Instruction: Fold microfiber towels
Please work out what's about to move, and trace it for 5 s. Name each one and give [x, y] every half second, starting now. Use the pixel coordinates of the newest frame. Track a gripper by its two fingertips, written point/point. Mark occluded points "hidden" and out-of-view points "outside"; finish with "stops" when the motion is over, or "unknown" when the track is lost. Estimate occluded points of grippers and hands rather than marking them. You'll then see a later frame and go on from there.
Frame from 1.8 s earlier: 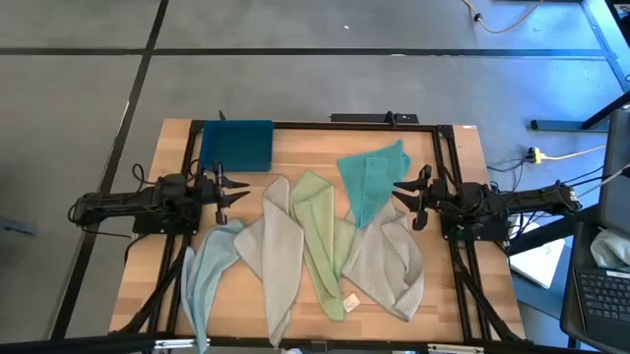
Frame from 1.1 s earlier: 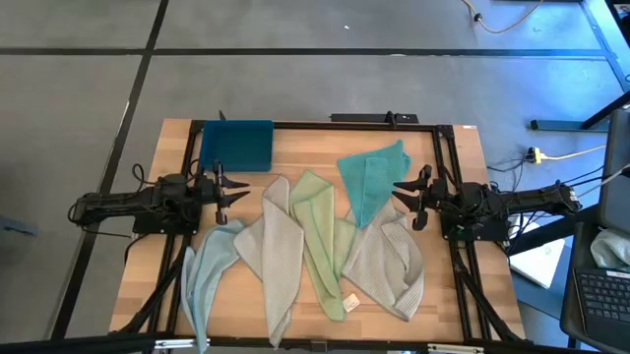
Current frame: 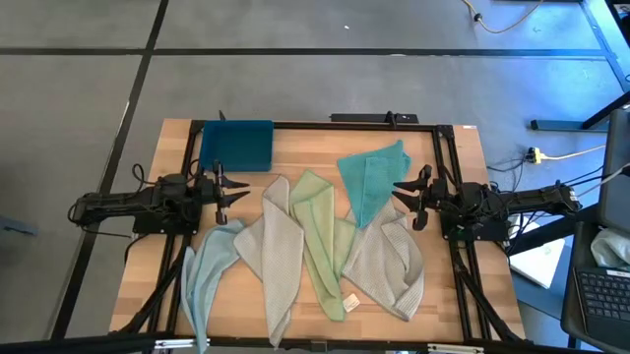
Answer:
robot's left gripper: [250, 187]/[250, 192] [250, 186]/[250, 191] [228, 203]/[225, 209] [254, 173]/[255, 177] [299, 161]/[301, 170] [328, 153]/[330, 161] [329, 161]/[331, 169] [331, 169]/[332, 177] stops
robot's right gripper: [392, 192]/[393, 185] [393, 189]/[393, 183] [395, 183]/[397, 176] [399, 172]/[403, 165] [380, 168]/[385, 156] [377, 174]/[376, 163] [369, 166]/[364, 158] [371, 166]/[366, 160] [372, 169]/[366, 164] [376, 157]/[376, 156] [380, 166]/[380, 165]

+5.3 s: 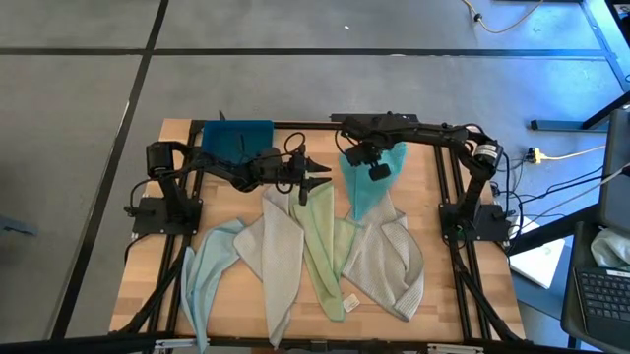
robot's left gripper: [331, 171]/[332, 179] [331, 172]/[332, 180] [332, 174]/[332, 182] [332, 175]/[332, 182] [340, 191]/[339, 199] [344, 196]/[343, 205] [342, 208]/[340, 217] [353, 221]/[350, 231] [361, 230]/[359, 239] [359, 221]/[356, 230] [359, 222]/[357, 230]
robot's right gripper: [367, 162]/[367, 161] [383, 163]/[383, 162] [406, 183]/[406, 183] [401, 198]/[401, 198] [404, 185]/[404, 185] [408, 178]/[408, 178] [415, 191]/[415, 191] [425, 200]/[425, 200] [421, 200]/[421, 199] stops

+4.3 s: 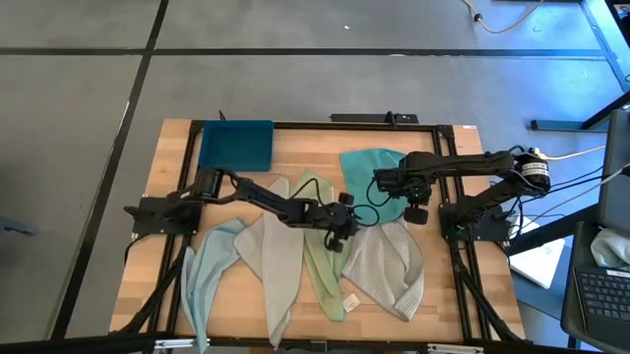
robot's left gripper: [362, 219]/[360, 228] [359, 222]/[356, 231] [359, 223]/[357, 230] [359, 224]/[357, 229] [356, 222]/[356, 222] [348, 213]/[348, 214] [333, 213]/[333, 213] [335, 192]/[335, 192] [344, 172]/[344, 172] [348, 158]/[348, 158] [353, 161]/[353, 161]
robot's right gripper: [421, 200]/[421, 199] [417, 200]/[417, 199] [417, 200]/[417, 199] [416, 200]/[416, 199] [416, 200]/[416, 200] [414, 202]/[414, 202] [412, 223]/[412, 223] [410, 216]/[410, 216] [415, 190]/[415, 189] [413, 176]/[413, 175] [417, 169]/[417, 168]

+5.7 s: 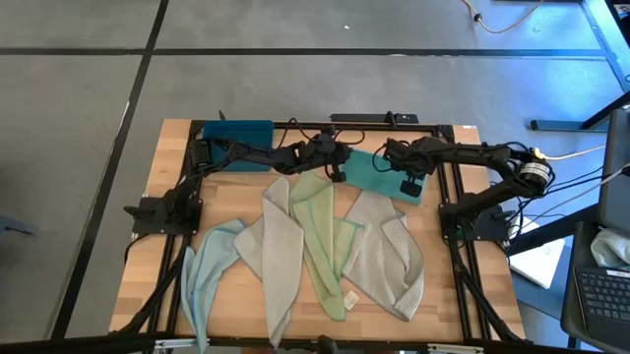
robot's left gripper: [352, 150]/[352, 150] [353, 148]/[354, 152] [352, 149]/[353, 155] [348, 182]/[346, 188] [349, 181]/[347, 187] [354, 181]/[353, 187] [348, 155]/[349, 162] [341, 158]/[343, 164] [342, 162]/[343, 169] stops
robot's right gripper: [418, 170]/[419, 169] [419, 168]/[420, 165] [421, 169]/[425, 161] [406, 201]/[407, 193] [406, 201]/[408, 189] [397, 200]/[402, 187] [396, 211]/[403, 202] [407, 206]/[415, 200] [413, 207]/[421, 200] stops

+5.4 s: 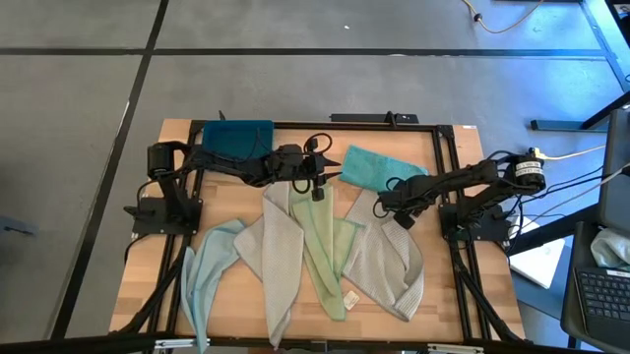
teal microfiber towel: [383, 174] [379, 173] [372, 170] [367, 168] [364, 167] [361, 166] [360, 165] stops
robot's right gripper: [418, 204]/[421, 201] [414, 194]/[414, 194] [395, 178]/[395, 178] [366, 161]/[366, 161] [350, 155]/[351, 154] [346, 164]/[346, 164] [345, 170]/[346, 163] [352, 179]/[356, 167] [355, 178]/[358, 168] stops

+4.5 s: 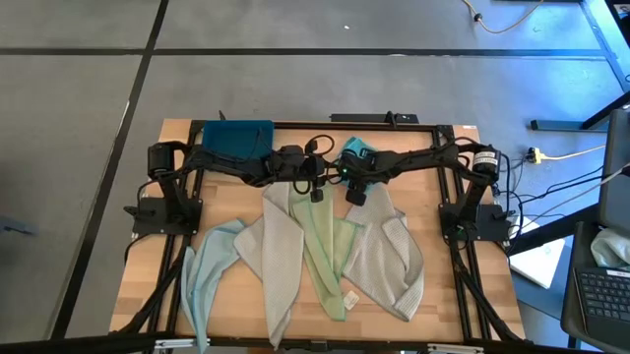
teal microfiber towel: [358, 162] [357, 161] [358, 160] [358, 160] [356, 172] [356, 177] stops
robot's right gripper: [353, 182]/[356, 173] [356, 180]/[359, 171] [354, 179]/[355, 176] [358, 172]/[358, 171] [359, 186]/[359, 186] [357, 203]/[357, 201] [347, 188]/[349, 178] [362, 210]/[362, 200] [373, 207]/[371, 197] [368, 206]/[366, 197] [368, 205]/[366, 198]

